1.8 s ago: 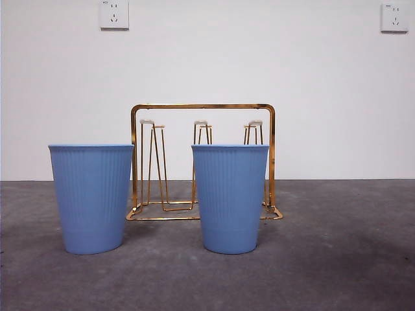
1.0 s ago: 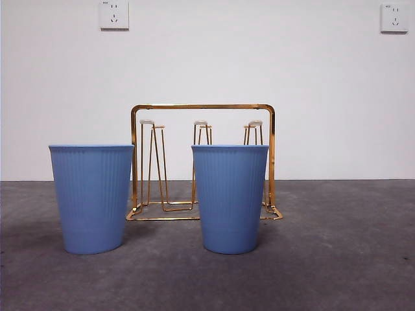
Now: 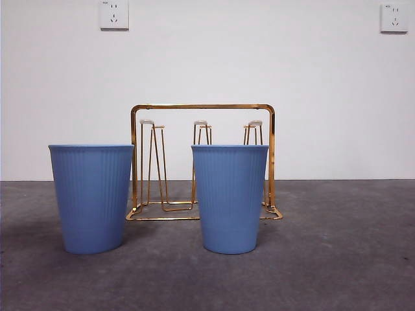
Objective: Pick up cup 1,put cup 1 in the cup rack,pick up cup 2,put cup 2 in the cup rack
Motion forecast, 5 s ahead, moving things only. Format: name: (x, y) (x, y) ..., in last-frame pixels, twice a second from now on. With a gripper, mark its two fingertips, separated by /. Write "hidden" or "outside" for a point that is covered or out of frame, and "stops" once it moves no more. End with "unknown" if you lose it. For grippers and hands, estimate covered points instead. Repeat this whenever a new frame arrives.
blue ribbed cup: (230, 196) (230, 196) (230, 196) (237, 166) (242, 142) hidden hidden hidden hidden hidden hidden
right gripper: outside (280, 21)/(336, 72) (233, 147)/(287, 163) (250, 142)/(278, 151) (266, 135)/(272, 138) outside outside outside outside outside outside

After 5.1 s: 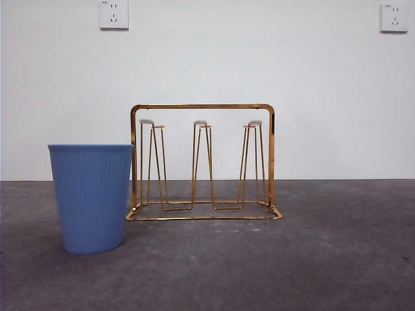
blue ribbed cup: hidden hidden hidden (267, 14) (271, 37) (259, 59) (259, 77) (253, 91) (256, 109) (259, 138) (261, 157)
left gripper: outside outside outside outside (246, 29)/(293, 20) (235, 43)/(281, 37) (234, 63)/(279, 56) (230, 76)/(274, 70) (233, 95)/(277, 90) (235, 125)/(280, 122) (237, 142)/(282, 140)

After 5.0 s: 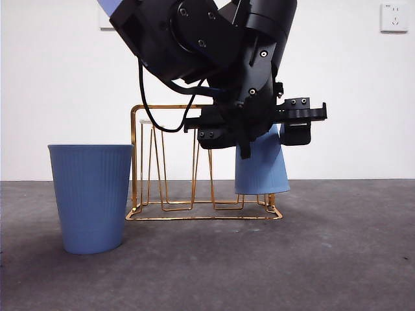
blue ribbed cup: (91, 196) (91, 196) (91, 196) (91, 196) (91, 196) (91, 196) (91, 196) (91, 196) (92, 196) (94, 194) (93, 186)
left gripper: (237, 143)/(282, 141) (239, 144)/(284, 140) (235, 167)/(296, 167) (236, 178)/(299, 177) (273, 120)/(361, 98) outside outside outside outside outside outside
right gripper: outside outside outside outside outside outside (113, 68)/(185, 115) (96, 120)/(168, 155) (98, 150)/(151, 171) (120, 173)/(139, 182) (126, 177)/(132, 181)

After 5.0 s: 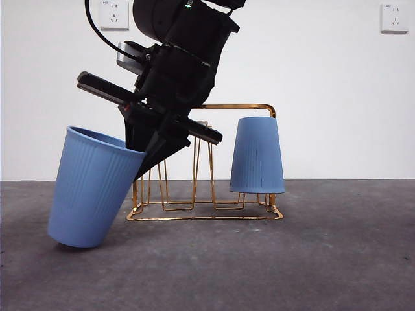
blue ribbed cup: (93, 186) (104, 14) hidden hidden hidden hidden hidden hidden hidden hidden hidden
right gripper: (126, 178)/(132, 181) (132, 17)/(137, 20) outside outside outside outside outside outside outside outside outside

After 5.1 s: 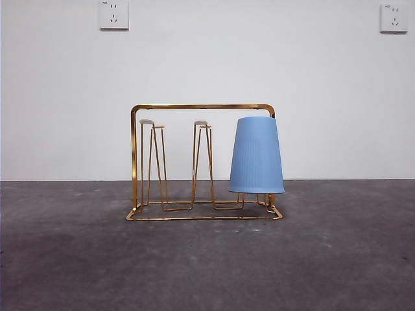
blue ribbed cup: hidden (124, 1) (125, 10) (138, 47) (152, 77) (149, 99) (144, 119) (150, 146) (151, 155) stops
left gripper: outside outside outside (116, 28)/(160, 22) (132, 62)/(173, 57) (131, 84)/(172, 81) (127, 104)/(167, 100) (134, 131)/(173, 128) (128, 159)/(172, 157) (113, 194)/(164, 192) (98, 168)/(154, 160)

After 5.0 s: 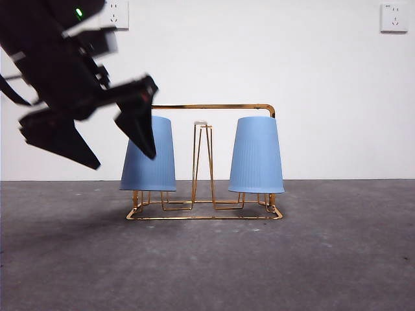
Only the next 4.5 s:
left gripper: (98, 167)/(154, 158) (68, 61)/(117, 5) outside outside outside outside outside outside outside outside

